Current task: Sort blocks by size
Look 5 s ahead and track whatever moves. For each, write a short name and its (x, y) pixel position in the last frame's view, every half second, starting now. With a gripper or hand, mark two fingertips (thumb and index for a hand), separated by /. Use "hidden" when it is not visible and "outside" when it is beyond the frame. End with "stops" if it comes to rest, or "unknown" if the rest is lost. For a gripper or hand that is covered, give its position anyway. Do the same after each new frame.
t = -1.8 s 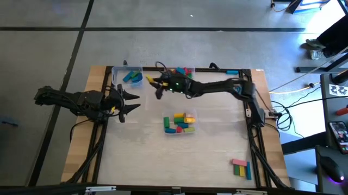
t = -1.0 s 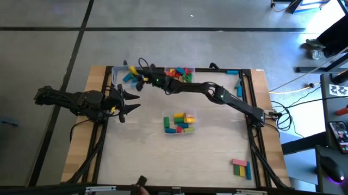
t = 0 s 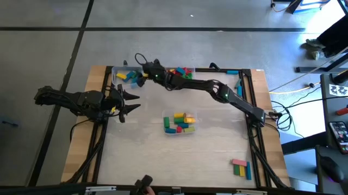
operator's hand: (147, 187)/(141, 191) (156, 187)/(150, 191) outside outside outside outside outside outside outside outside outside
robot's right gripper: (136, 70)/(142, 64) (142, 55)/(149, 50) (152, 47)/(160, 40) (174, 53)/(181, 45) (201, 57)/(209, 49) (222, 61)/(231, 55) (233, 78)/(242, 75) (235, 84)/(239, 82) (236, 82)/(236, 82) stops

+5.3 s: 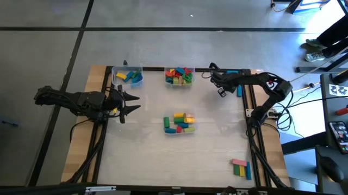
teal green block: hidden hidden hidden hidden hidden hidden hidden hidden (163, 83) (151, 80) (140, 76)
robot's right gripper: (233, 86)/(233, 86) (225, 95)/(225, 95) (223, 97)/(224, 97) (221, 97)/(226, 95) (218, 100)/(225, 99) (219, 100)/(221, 100) (210, 94)/(211, 93) (188, 86)/(189, 85) (168, 86)/(170, 84) (151, 82)/(153, 80) (139, 77)/(141, 76)

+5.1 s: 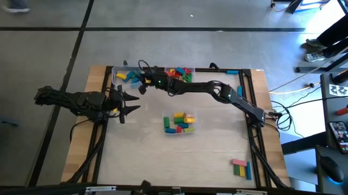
operator's hand: outside (144, 184)/(138, 189) (145, 184)/(138, 189) (157, 186)/(150, 190) (178, 190)/(170, 193) outside outside outside outside outside outside
robot's right gripper: (138, 75)/(139, 74) (136, 69)/(138, 67) (134, 71)/(139, 66) (142, 58)/(148, 52) (161, 49)/(167, 41) (190, 45)/(197, 39) (209, 51)/(216, 46) (224, 69)/(231, 66) (227, 74)/(231, 73) (230, 70)/(230, 70) (232, 70)/(233, 70)

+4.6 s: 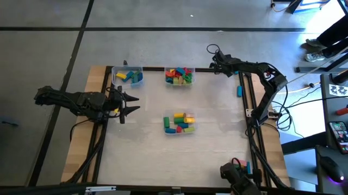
blue block: (232, 72) (232, 72) (230, 77) (219, 86) (215, 91) (214, 91) (213, 92) hidden (184, 79) (169, 81) (155, 81)
robot's right gripper: (230, 69)/(230, 68) (233, 71)/(233, 71) (229, 75)/(229, 75) (219, 84)/(219, 84) (219, 86)/(219, 86) (214, 90)/(219, 87) (214, 92)/(216, 90) (212, 88)/(214, 87) (190, 83)/(191, 82) (169, 84)/(170, 82) (155, 85)/(156, 83)

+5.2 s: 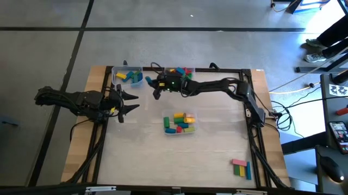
blue block: (149, 81) (141, 76) (136, 74) (135, 75) stops
operator's hand: outside outside (144, 190)/(138, 193) (147, 190)/(142, 193) (151, 190)/(146, 193) (154, 190)/(148, 193) outside outside outside outside outside
robot's right gripper: (149, 84)/(150, 82) (138, 79)/(139, 77) (136, 73)/(137, 72) (135, 75)/(139, 71) (136, 72)/(139, 67) (147, 71)/(149, 66) (169, 94)/(170, 88) (189, 126)/(190, 119) (208, 137)/(211, 131) (222, 151)/(224, 145) (220, 156)/(222, 150)

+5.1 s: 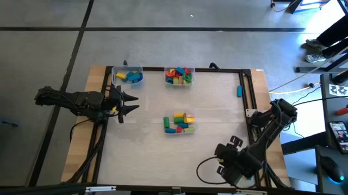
long pink block: hidden hidden hidden hidden hidden hidden hidden (172, 113) (164, 103) (152, 90) (139, 77)
robot's right gripper: (220, 156)/(223, 151) (231, 161)/(237, 153) (235, 167)/(240, 157) (237, 164)/(239, 157) (237, 163)/(238, 160) (224, 159)/(225, 156) (198, 141)/(200, 137) (176, 121)/(178, 117) (161, 103)/(163, 100) (150, 90)/(152, 88) (139, 79)/(141, 77)

